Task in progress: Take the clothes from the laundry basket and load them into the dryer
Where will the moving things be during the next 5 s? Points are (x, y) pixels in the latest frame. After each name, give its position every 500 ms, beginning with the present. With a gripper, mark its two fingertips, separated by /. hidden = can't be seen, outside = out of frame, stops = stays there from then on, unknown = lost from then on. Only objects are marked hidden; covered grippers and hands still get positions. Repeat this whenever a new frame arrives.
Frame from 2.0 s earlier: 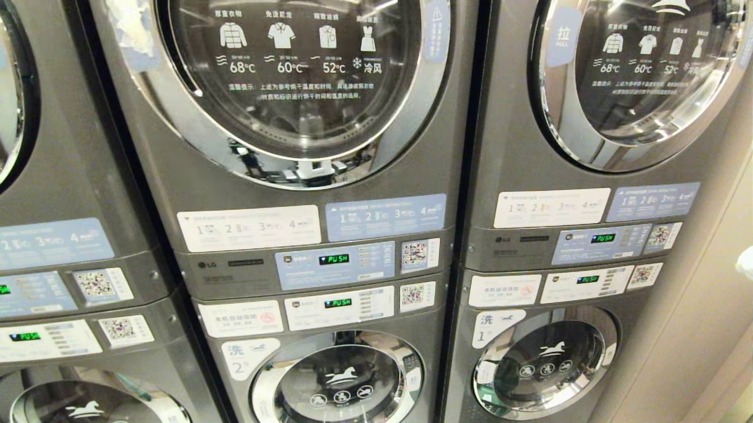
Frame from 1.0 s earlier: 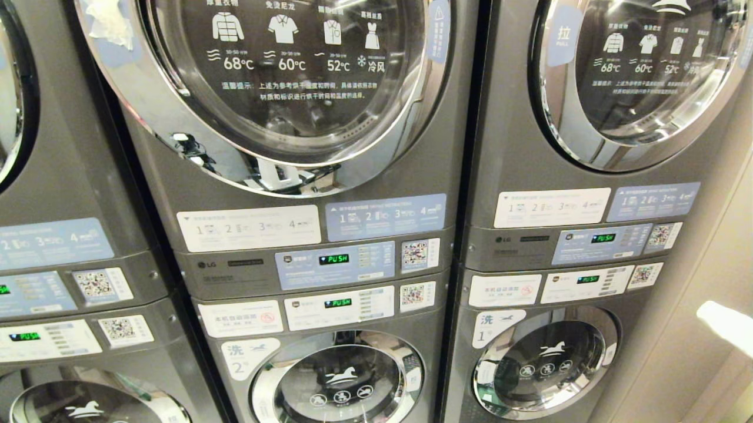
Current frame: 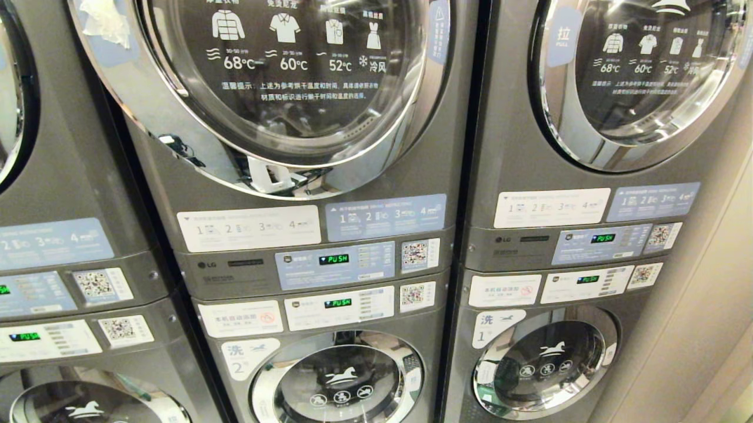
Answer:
round chrome-rimmed dryer door: (275, 35) (275, 35) (275, 35) (275, 35) (275, 34) (273, 34) (252, 27) (228, 18) (229, 20) (239, 23) (249, 26)
left gripper: outside outside outside outside outside (89, 238)/(92, 247) (58, 255)/(62, 263) (16, 270)/(21, 281) outside outside (109, 133)/(113, 140)

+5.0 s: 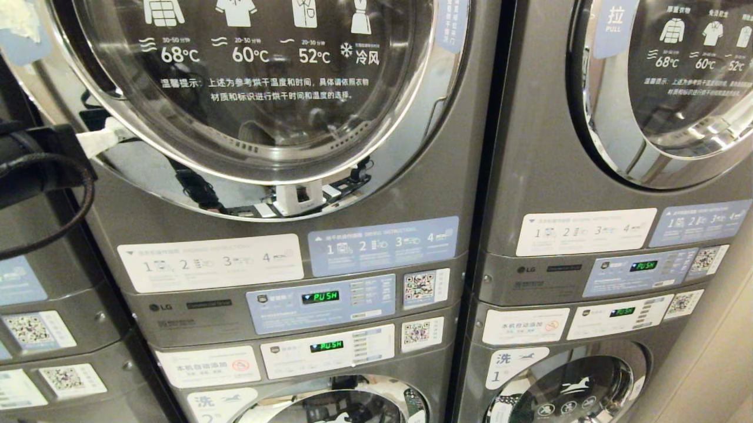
round chrome-rimmed dryer door: (249, 26) (258, 29) (259, 29) (259, 29) (259, 30) (262, 31) (265, 34) (266, 35) (262, 31) stops
left gripper: (109, 133)/(113, 140) (111, 99)/(114, 107) (98, 77)/(102, 85) (85, 56)/(89, 65) (73, 37)/(78, 47) (75, 37)/(79, 47) (81, 40)/(85, 49) (86, 42)/(91, 52) outside outside outside

